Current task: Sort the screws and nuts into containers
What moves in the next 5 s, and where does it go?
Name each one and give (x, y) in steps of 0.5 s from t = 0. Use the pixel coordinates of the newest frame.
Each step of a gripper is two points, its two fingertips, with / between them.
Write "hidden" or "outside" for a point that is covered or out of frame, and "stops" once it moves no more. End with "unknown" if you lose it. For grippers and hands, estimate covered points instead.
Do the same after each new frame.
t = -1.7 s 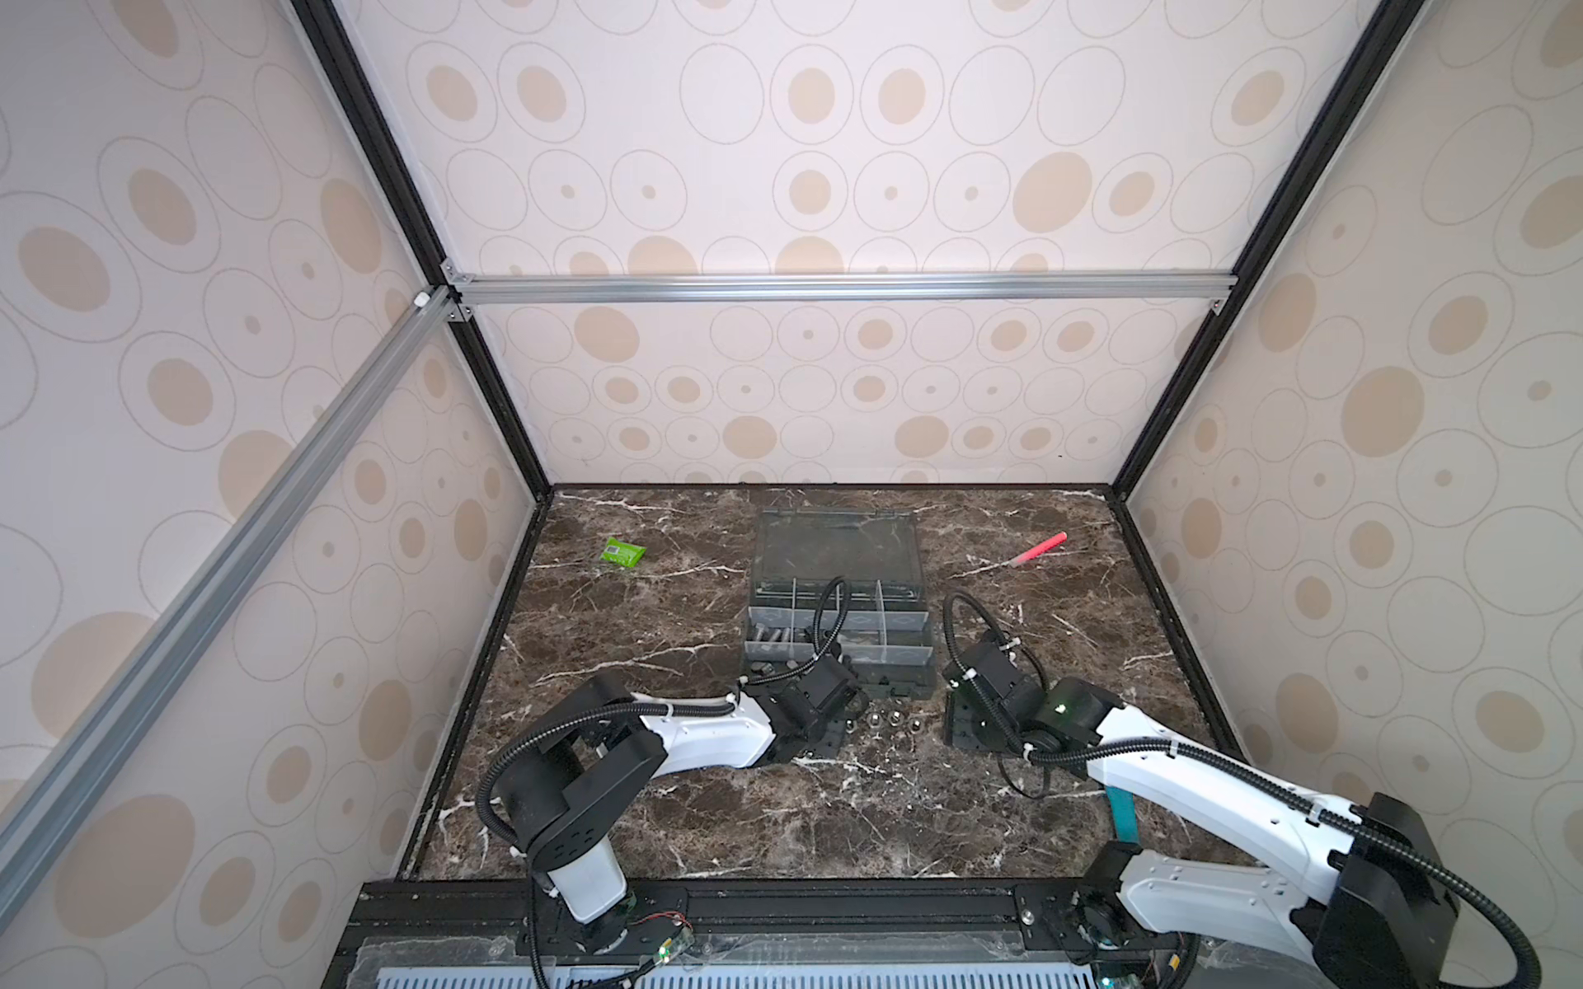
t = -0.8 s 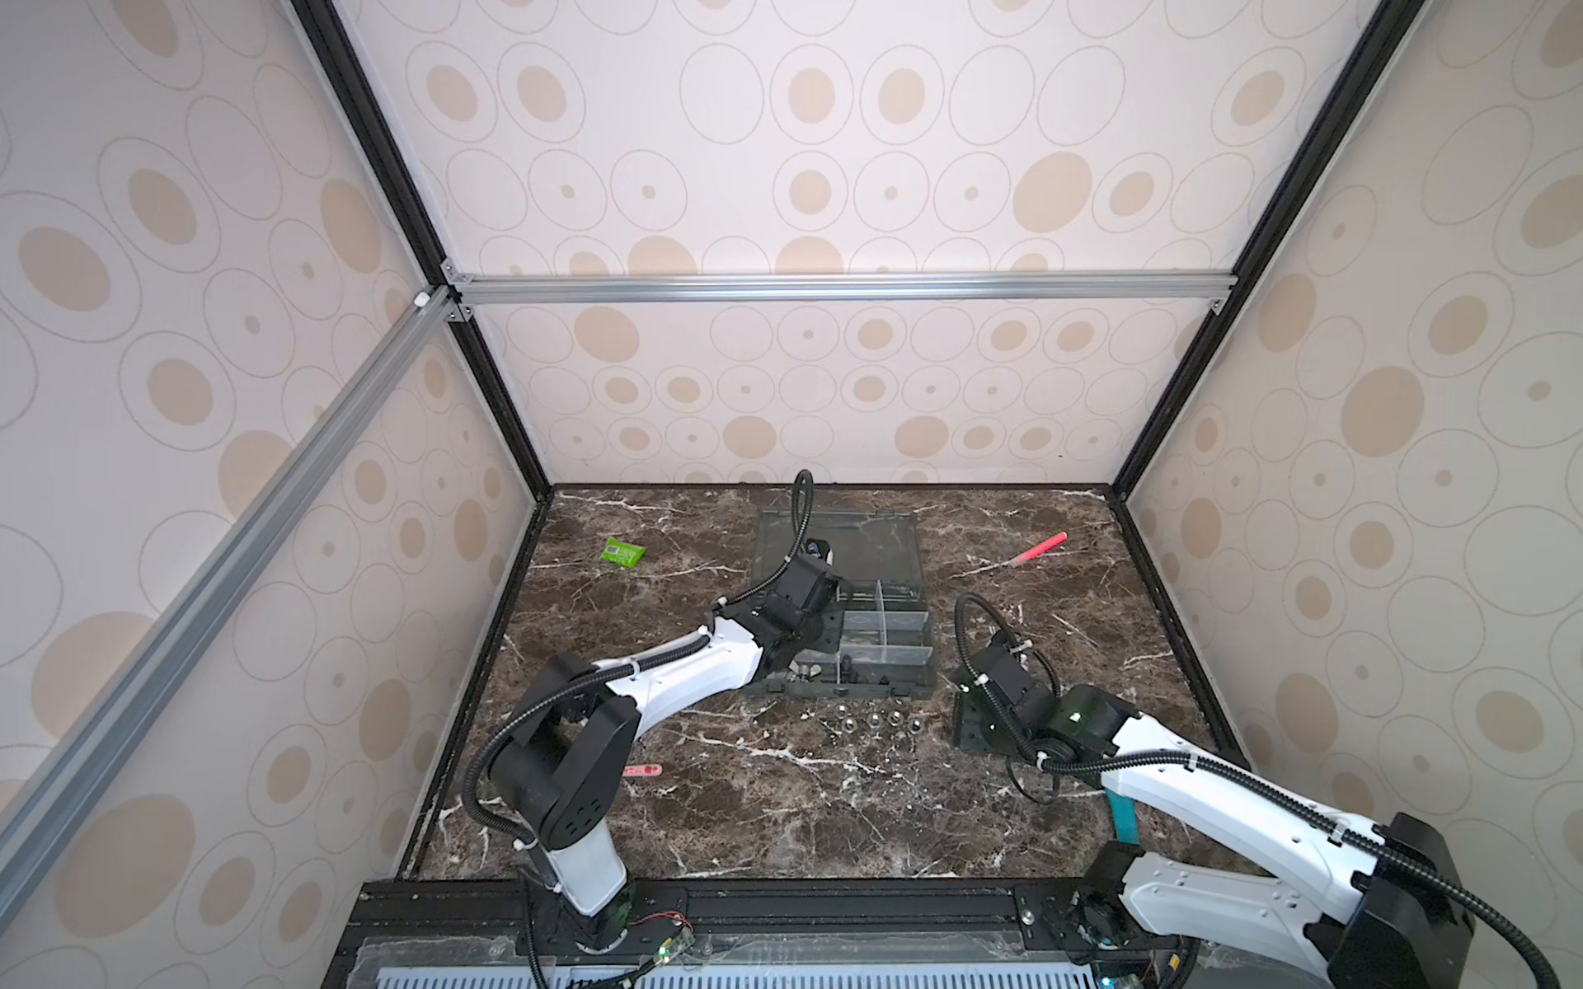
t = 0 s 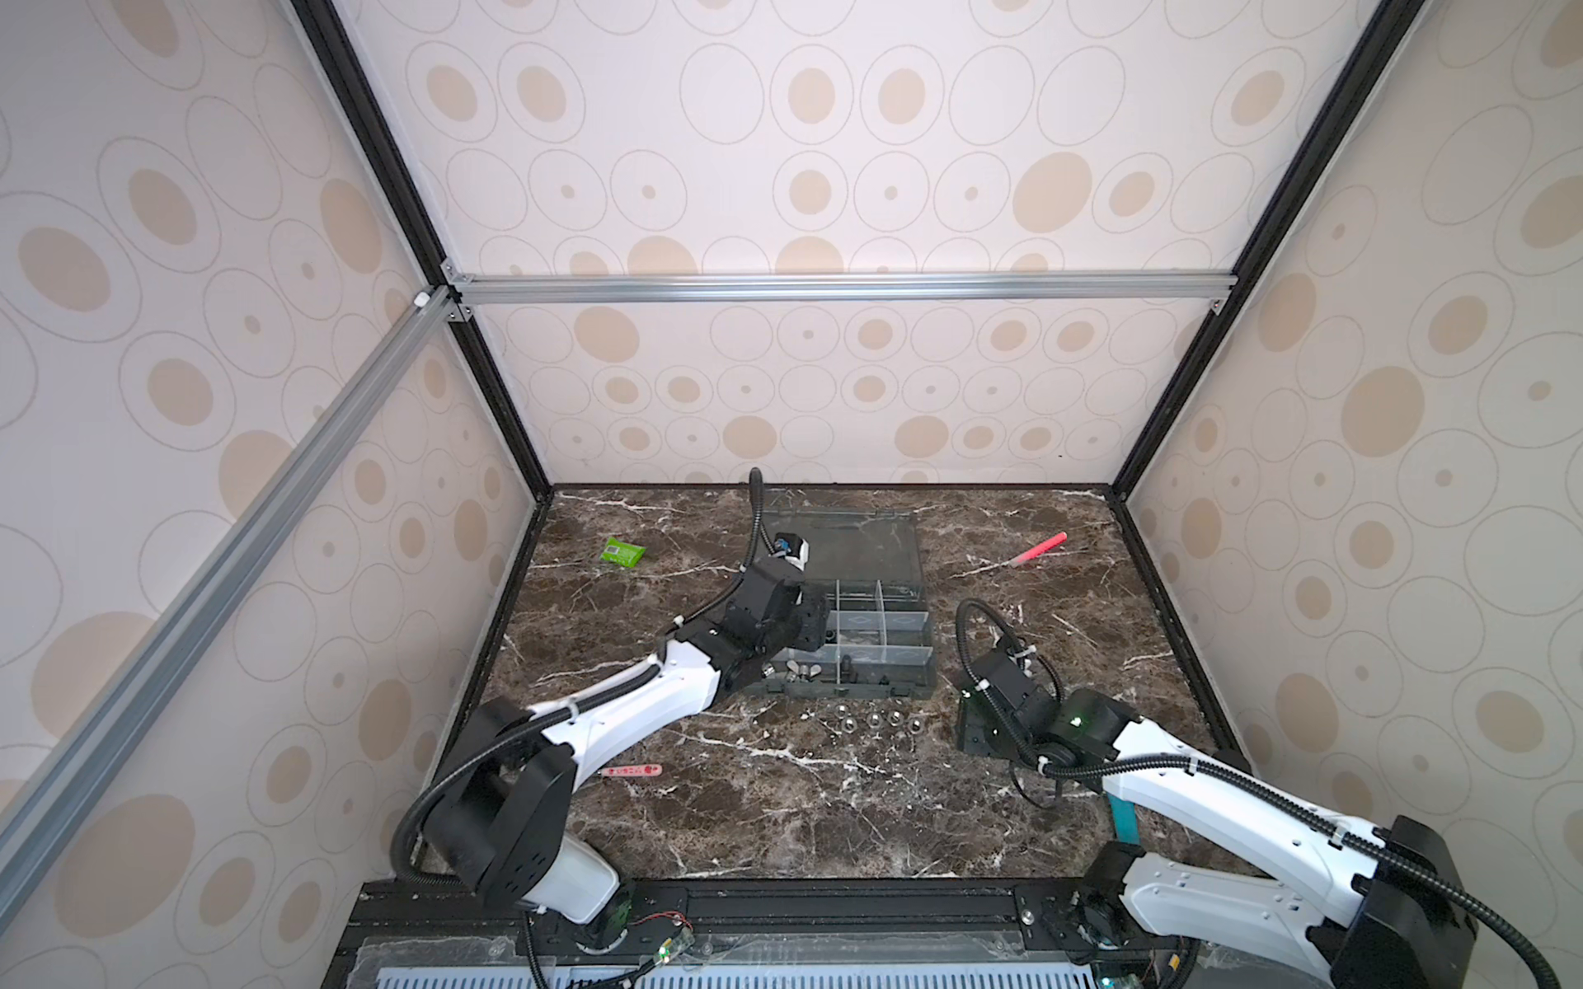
robot's left gripper: (792, 600)/(828, 606) (742, 613)/(785, 620) (706, 630)/(752, 635) (697, 643)/(744, 647) stops
robot's right gripper: (962, 719)/(1005, 727) (953, 723)/(995, 730) (934, 723)/(976, 728) (914, 719)/(954, 724) (902, 716)/(940, 720) (904, 716)/(942, 720) (907, 718)/(941, 721) (911, 725)/(935, 727) (916, 727)/(932, 728) (913, 718)/(928, 719) (861, 624)/(876, 624)

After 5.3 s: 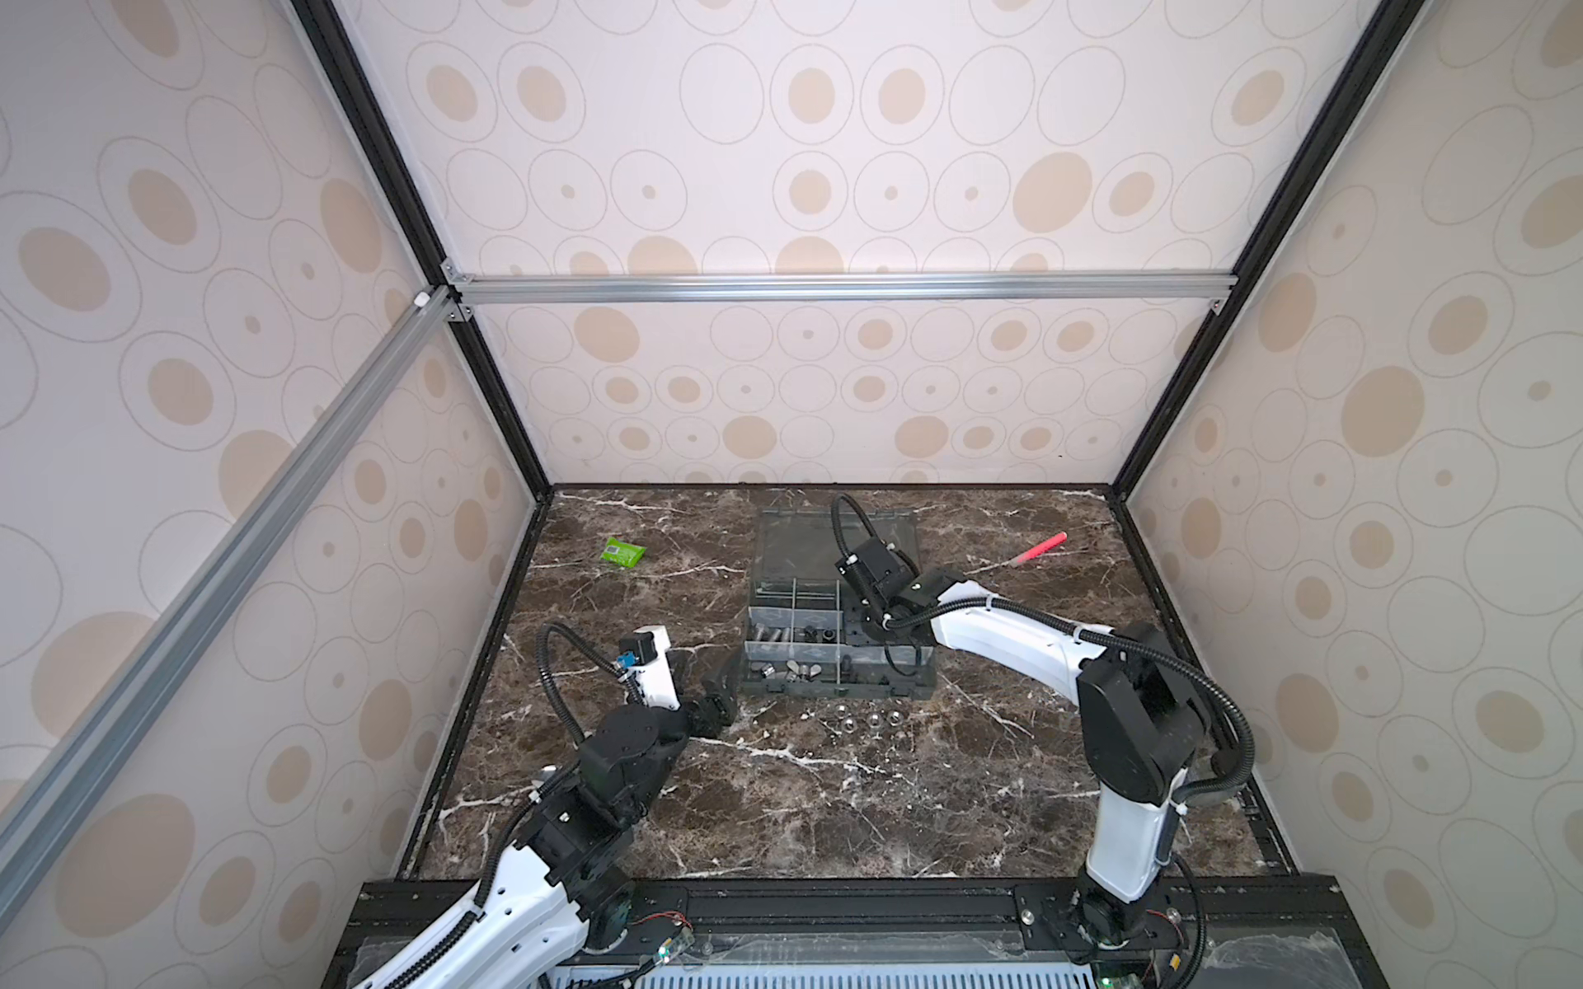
robot's left gripper: (687, 654)/(735, 654) (686, 658)/(734, 657) (690, 660)/(737, 659) (697, 663)/(743, 663) (717, 669)/(761, 671) (736, 681)/(777, 685) (787, 696)/(827, 707) (826, 712)/(861, 726) (841, 719)/(871, 736) stops
robot's right gripper: (854, 628)/(871, 628) (848, 628)/(877, 628) (867, 637)/(898, 639) (899, 664)/(932, 667) (935, 691)/(970, 697) (941, 695)/(975, 702) (940, 696)/(975, 703) (947, 702)/(982, 710) (948, 702)/(983, 711) (952, 707)/(987, 716) (955, 712)/(990, 721)

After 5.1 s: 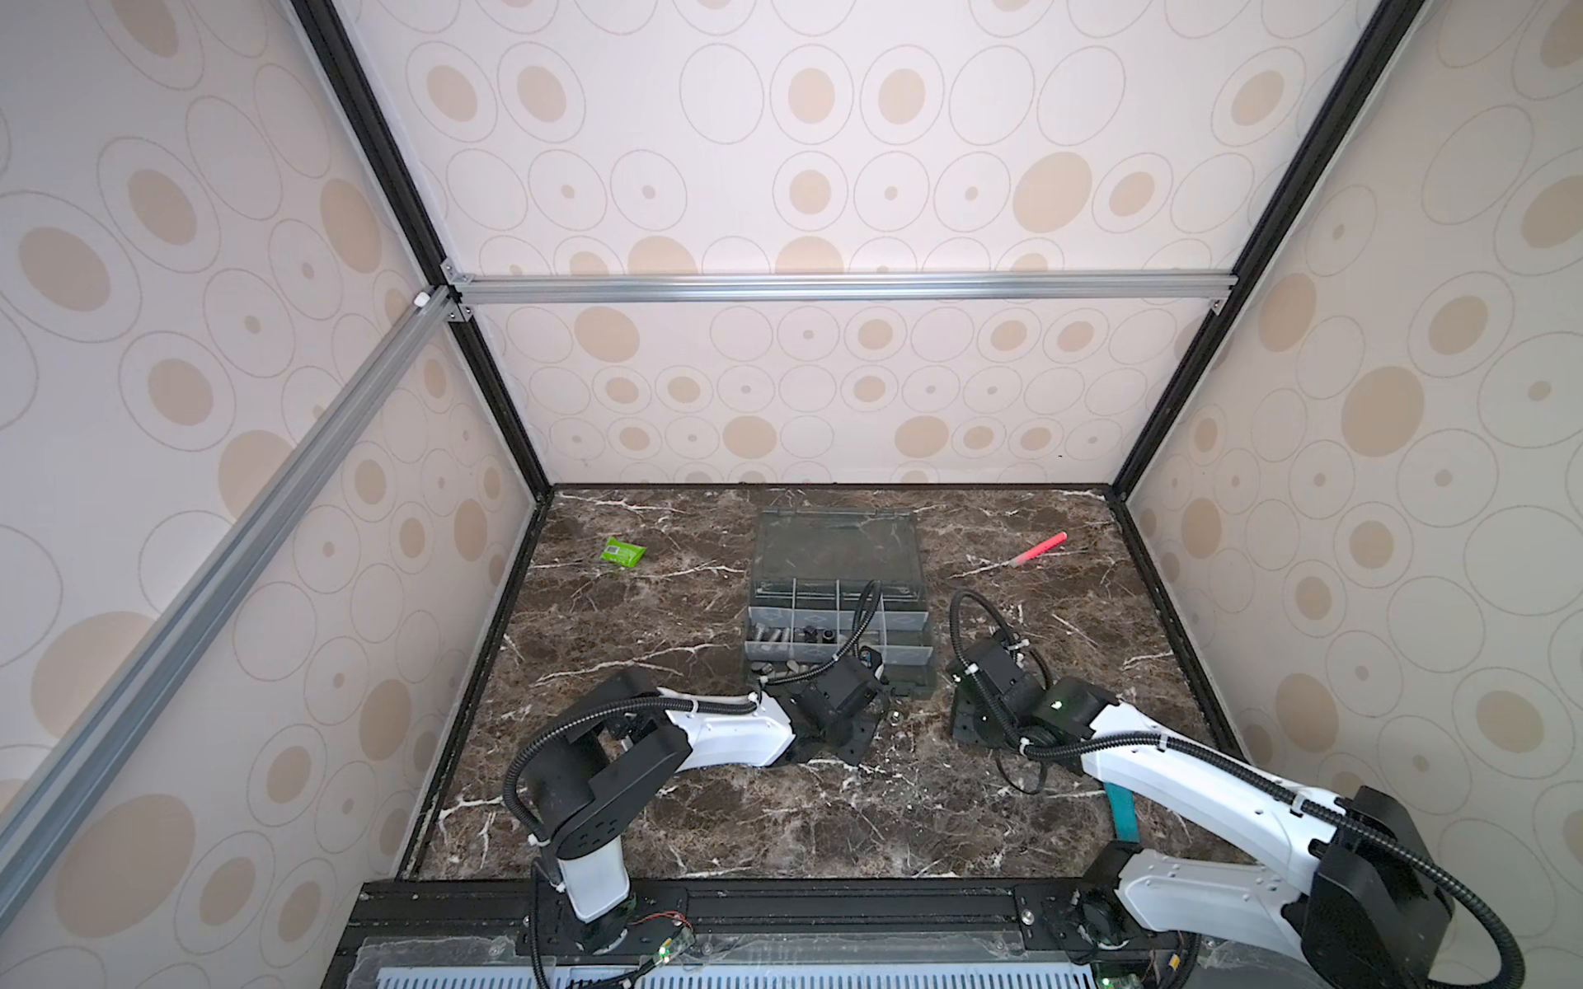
robot's left gripper: (851, 723)/(868, 733) (853, 727)/(867, 736) (865, 684)/(878, 692) (856, 611)/(869, 617) (849, 616)/(876, 627) (813, 622)/(841, 631) (771, 632)/(802, 637) (740, 649)/(773, 652) (726, 656)/(760, 658) stops
robot's right gripper: (955, 713)/(990, 722) (957, 716)/(992, 725) (962, 716)/(997, 726) (970, 713)/(1005, 723) (972, 711)/(1008, 722) (968, 715)/(1004, 726) (947, 721)/(982, 731) (900, 717)/(934, 723) (842, 713)/(875, 714) (827, 714)/(855, 710) (827, 713)/(850, 708)

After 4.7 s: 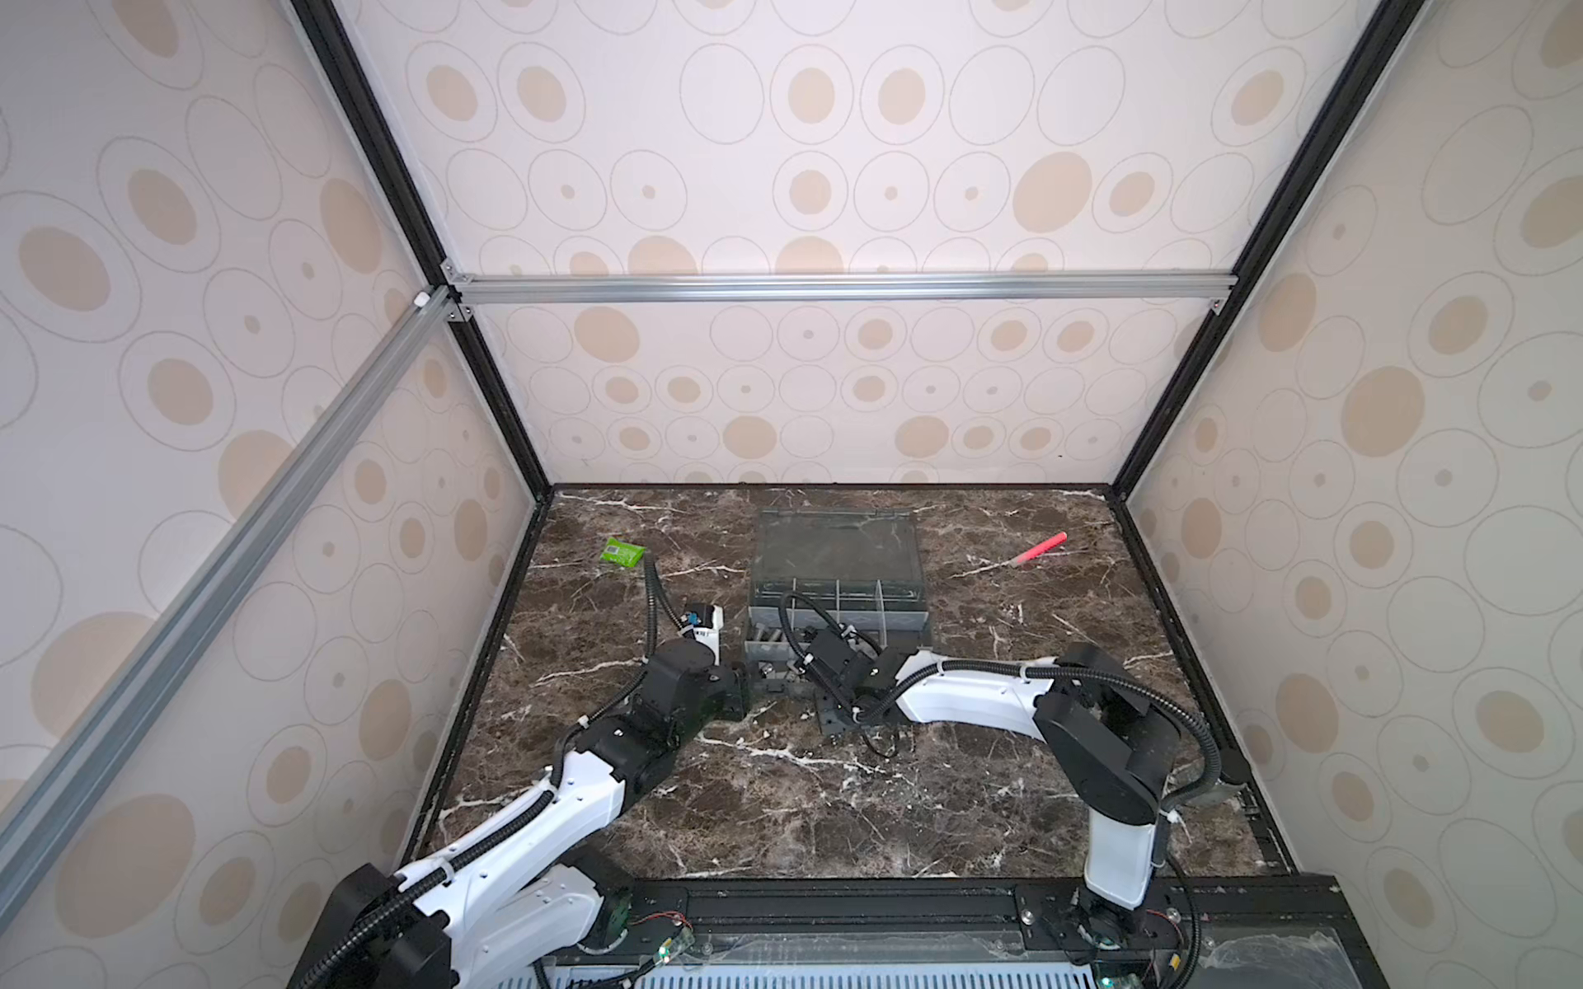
robot's left gripper: (721, 663)/(755, 664) (721, 662)/(755, 664) (721, 664)/(755, 665) (720, 666)/(754, 667) (720, 665)/(754, 666) (720, 664)/(754, 665) (719, 665)/(754, 665) (721, 672)/(754, 673) (730, 669)/(762, 670) (739, 671)/(770, 673) (773, 692)/(803, 701)
robot's right gripper: (825, 715)/(852, 710) (828, 712)/(846, 708) (827, 712)/(840, 709) (833, 729)/(845, 726) (839, 697)/(850, 693) (856, 626)/(868, 625) (846, 627)/(872, 624) (866, 631)/(893, 628) (915, 667)/(940, 667) (935, 675)/(965, 679) (951, 691)/(982, 697)

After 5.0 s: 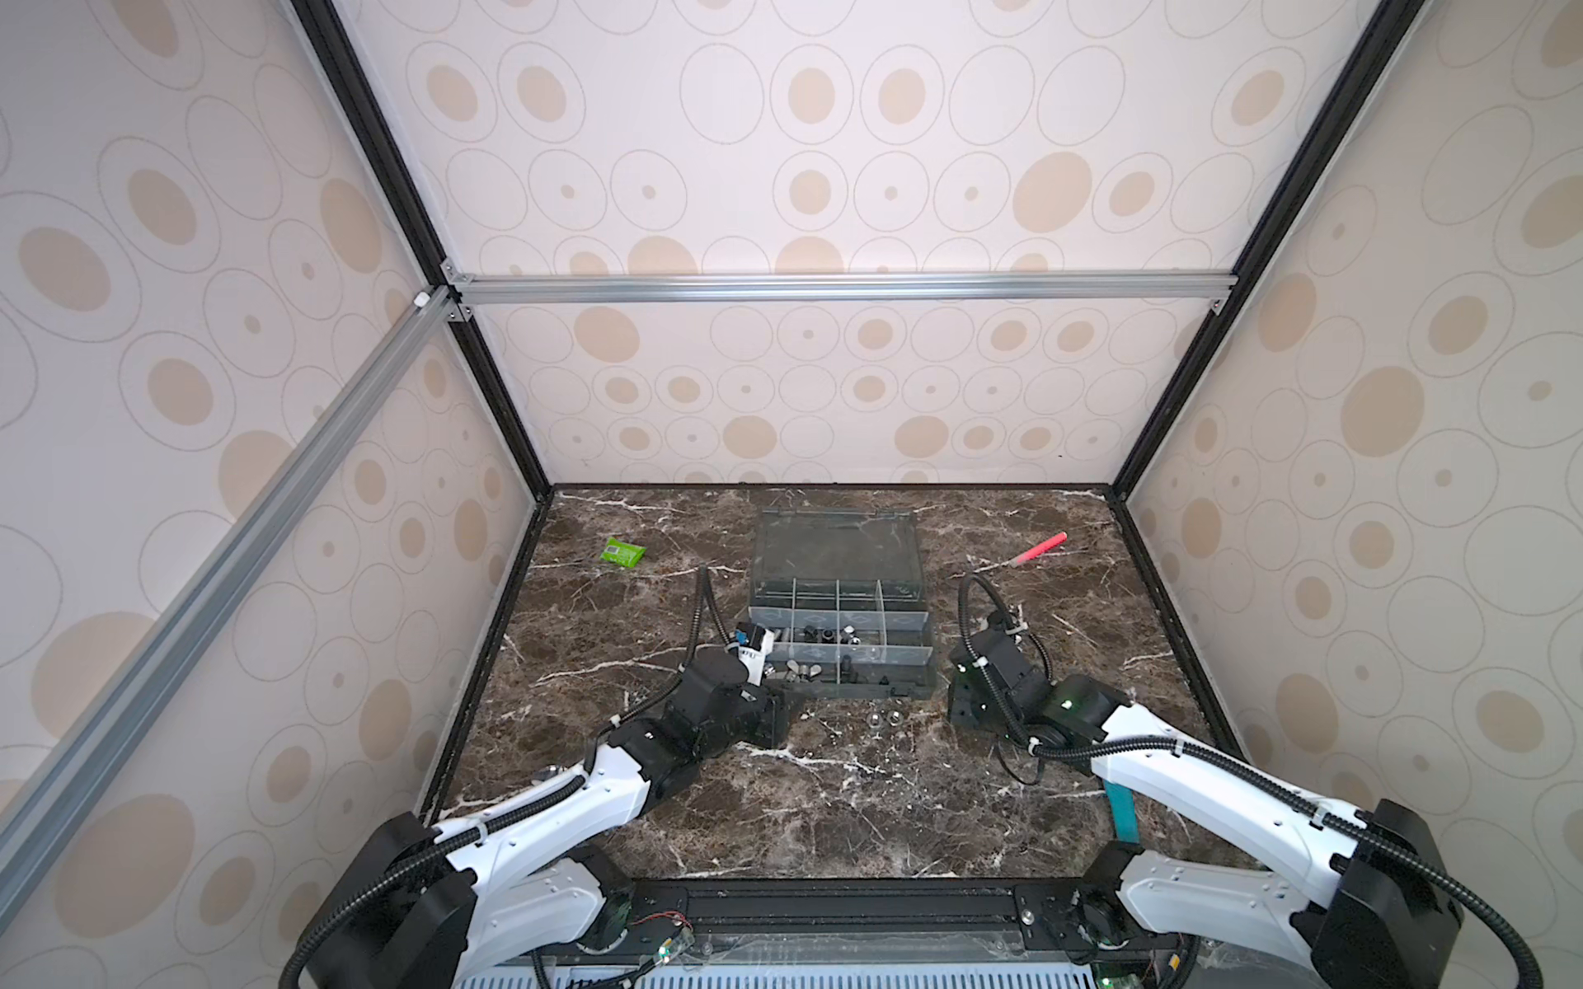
robot's left gripper: (773, 692)/(803, 700) (824, 696)/(854, 714) (854, 704)/(882, 725) (866, 711)/(892, 731) (870, 710)/(894, 727) (872, 718)/(886, 728) (871, 720)/(883, 730) (888, 665)/(901, 674) (861, 626)/(873, 632) (856, 619)/(884, 633) (836, 619)/(866, 629)
robot's right gripper: (951, 691)/(982, 697) (958, 692)/(990, 699) (963, 693)/(995, 701) (967, 695)/(1000, 704) (972, 700)/(1005, 709) stops

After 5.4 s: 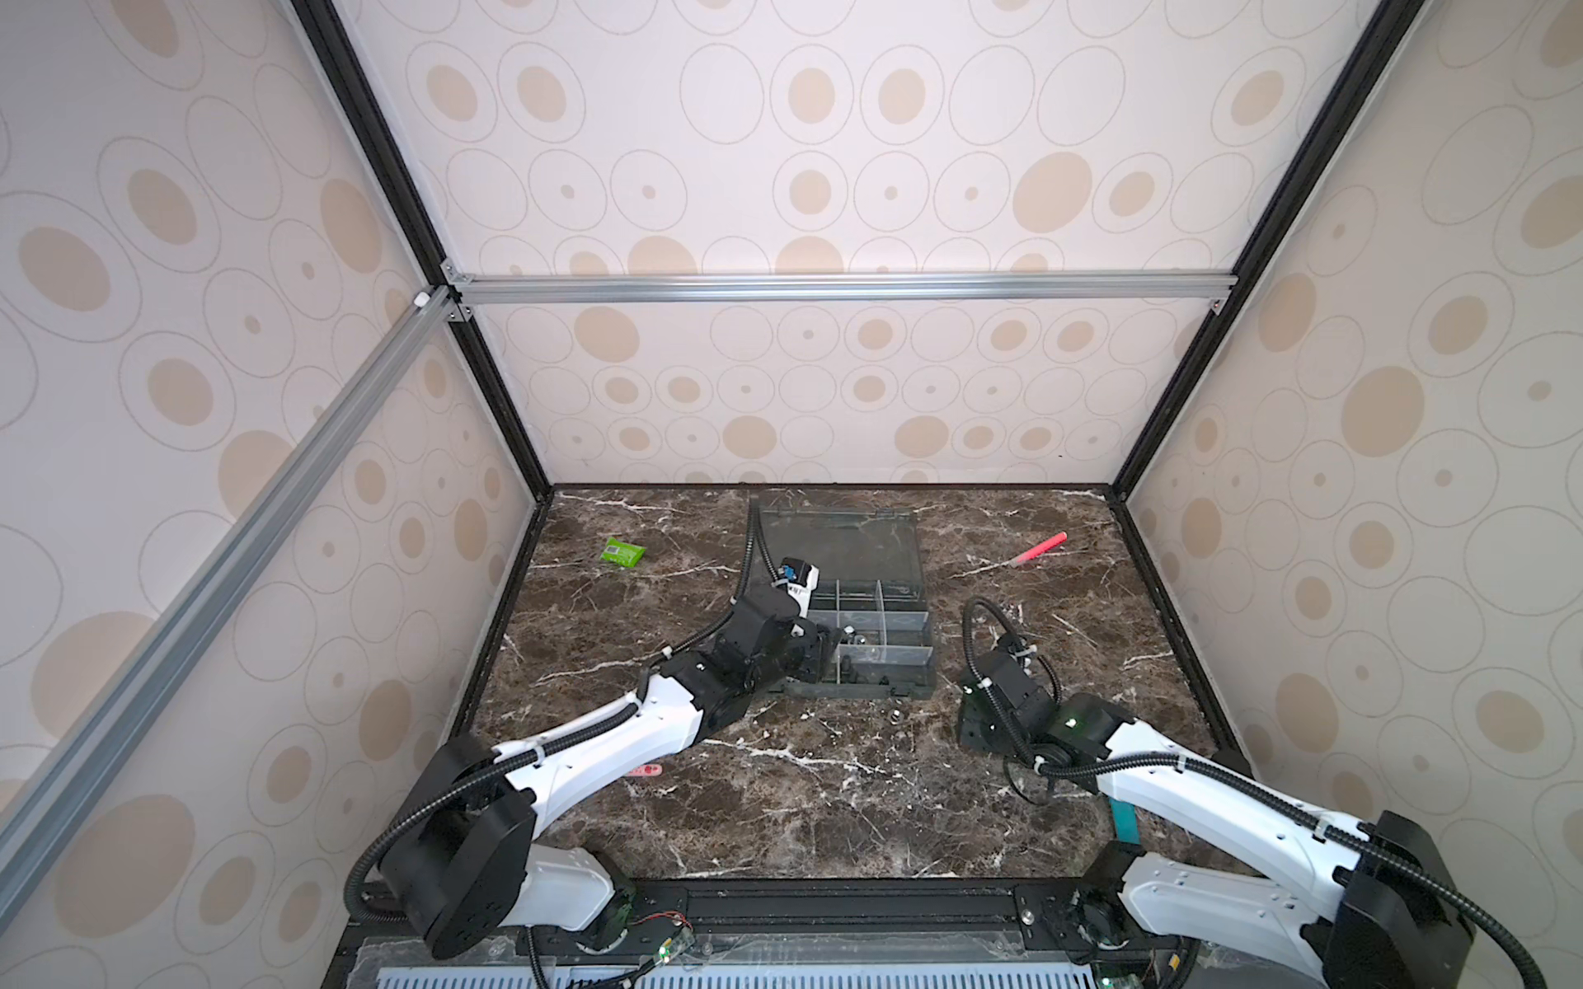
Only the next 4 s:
robot's left gripper: (805, 624)/(839, 633) (778, 636)/(814, 644) (772, 640)/(809, 647) (767, 648)/(804, 654) stops
robot's right gripper: (962, 714)/(994, 721) (937, 717)/(969, 723) (901, 711)/(932, 714) (876, 709)/(907, 710) (881, 713)/(913, 715) (883, 715)/(913, 717) (884, 714)/(904, 715) (891, 726)/(906, 727) (881, 686)/(896, 685)

